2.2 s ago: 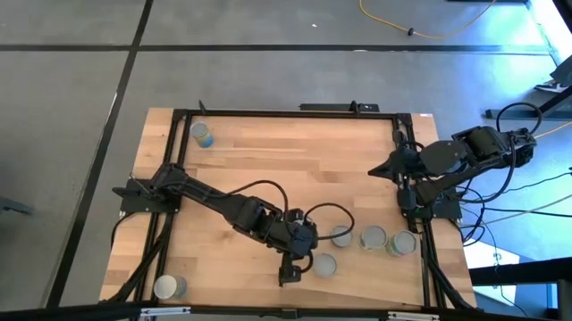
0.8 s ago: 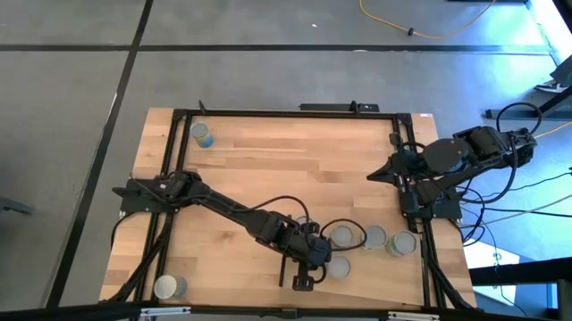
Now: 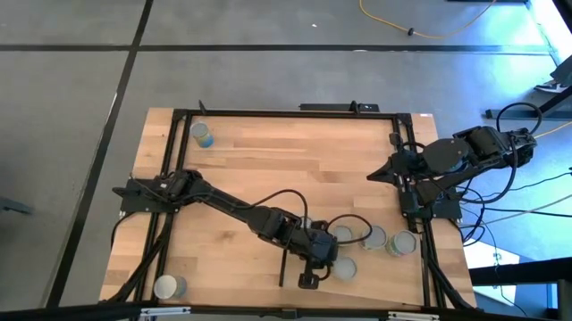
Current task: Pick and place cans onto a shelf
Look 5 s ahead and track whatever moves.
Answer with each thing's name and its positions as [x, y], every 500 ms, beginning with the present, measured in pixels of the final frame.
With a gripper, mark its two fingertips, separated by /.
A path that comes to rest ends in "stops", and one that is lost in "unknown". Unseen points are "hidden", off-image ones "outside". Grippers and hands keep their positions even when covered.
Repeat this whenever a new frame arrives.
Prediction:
orange-label can: [344, 268] [367, 280] [372, 283] [372, 283] [372, 283] [372, 283] hidden hidden hidden hidden hidden
robot's left gripper: [331, 265]/[331, 265] [336, 265]/[336, 265] [324, 244]/[324, 244] [293, 227]/[293, 227] [290, 222]/[290, 222] [288, 225]/[288, 225] [283, 237]/[283, 237] [285, 238]/[285, 238] [285, 238]/[285, 238] [285, 238]/[285, 238] [273, 241]/[273, 241]
robot's right gripper: [367, 180]/[367, 179] [368, 183]/[368, 183] [357, 204]/[357, 204] [339, 225]/[339, 224] [342, 245]/[342, 244] [350, 275]/[350, 274] [342, 285]/[342, 284] [355, 281]/[355, 281] [366, 283]/[366, 283] [376, 281]/[375, 280] [364, 280]/[364, 279]

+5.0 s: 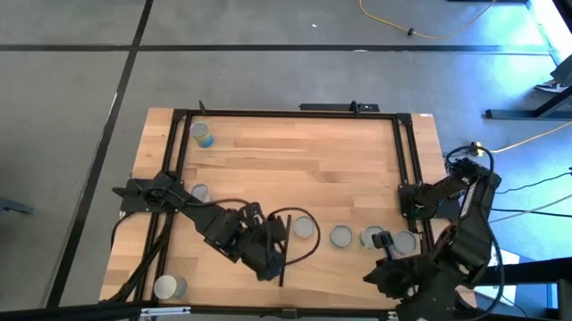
grey-topped can: [303, 227] [303, 227] [303, 229] [303, 230] [304, 235] stops
robot's left gripper: [273, 241]/[273, 241] [258, 264]/[258, 264] [270, 274]/[270, 274] [283, 286]/[283, 286] [286, 294]/[286, 294] [286, 300]/[286, 300] [269, 285]/[269, 285] [241, 240]/[241, 240] [212, 226]/[214, 228] [207, 208]/[210, 210] [202, 190]/[206, 191]
robot's right gripper: [364, 280]/[364, 279] [365, 279]/[364, 278] [365, 278]/[365, 277] [366, 277]/[366, 276] [366, 277]/[366, 276] [366, 277]/[366, 276] [366, 276]/[366, 275] [379, 247]/[379, 246] [383, 205]/[383, 204] [373, 193]/[373, 192] [367, 179]/[367, 178]

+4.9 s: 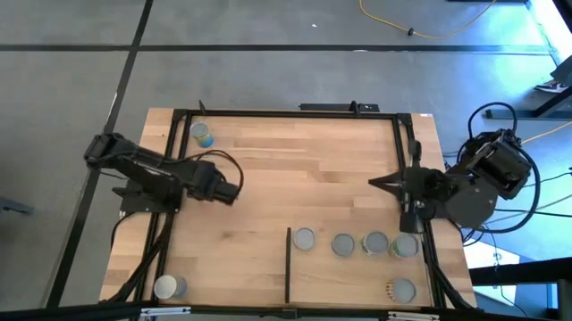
pink and white can: hidden [202, 193] [202, 193] [201, 193] [201, 193] [215, 192] [247, 180] [291, 207] [307, 256] [304, 283] [302, 286]
robot's left gripper: [199, 192]/[203, 193] [205, 191]/[209, 192] [206, 190]/[210, 191] [201, 195]/[205, 195] [203, 195]/[204, 195] [217, 193]/[217, 193] [241, 179]/[241, 179] [286, 207]/[286, 207] [298, 258]/[298, 258] [297, 285]/[297, 285] [293, 284]/[293, 284]
robot's right gripper: [369, 182]/[369, 181] [366, 169]/[367, 168] [366, 168]/[366, 167] [366, 167]/[366, 167] [366, 167]/[366, 167] [366, 167]/[366, 167] [366, 167]/[366, 167] [369, 174]/[369, 173] stops

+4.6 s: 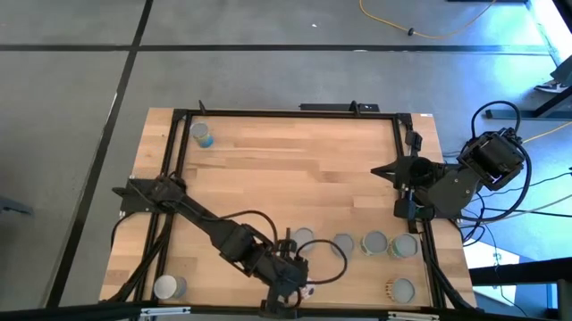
pink and white can: [303, 287] [301, 285] [300, 284] [301, 284] [302, 283] [303, 277] [303, 271] [303, 271] [304, 271] [309, 273] [313, 274]
robot's left gripper: [295, 289]/[295, 289] [293, 284]/[293, 284] [294, 282]/[293, 284] [296, 279]/[295, 283] [298, 276]/[297, 280] [299, 278]/[298, 282] [298, 276]/[297, 278] [289, 269]/[289, 269] [291, 260]/[291, 260] [289, 267]/[289, 267] [299, 273]/[299, 273]

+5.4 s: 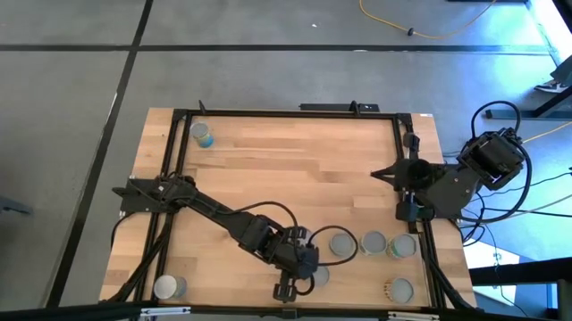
robot's left gripper: [304, 272]/[304, 272] [292, 257]/[292, 257] [265, 241]/[265, 241] [254, 244]/[254, 244] [251, 248]/[251, 248] stops
robot's right gripper: [371, 176]/[371, 175] [351, 231]/[350, 230] [322, 262]/[322, 261] [321, 282]/[321, 281] [315, 278]/[315, 277] [324, 274]/[323, 273] [342, 275]/[342, 275] [356, 278]/[356, 278] [364, 284]/[363, 284] stops

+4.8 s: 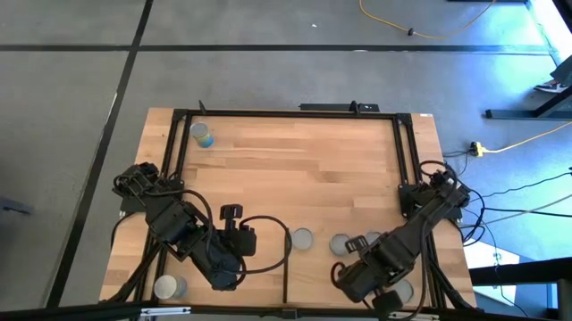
robot's left gripper: [250, 250]/[250, 250] [246, 248]/[246, 248] [253, 233]/[254, 239] [259, 174]/[262, 179] [224, 135]/[229, 138] [207, 133]/[211, 135] [206, 131]/[210, 131] [204, 131]/[208, 132] [203, 132]/[207, 133] [203, 134]/[203, 134] [208, 134]/[208, 134]
robot's right gripper: [365, 282]/[365, 282] [358, 277]/[358, 276] [350, 260]/[350, 260] [352, 223]/[352, 222] [362, 160]/[362, 159] [366, 123]/[367, 123] [366, 118]/[366, 117] stops

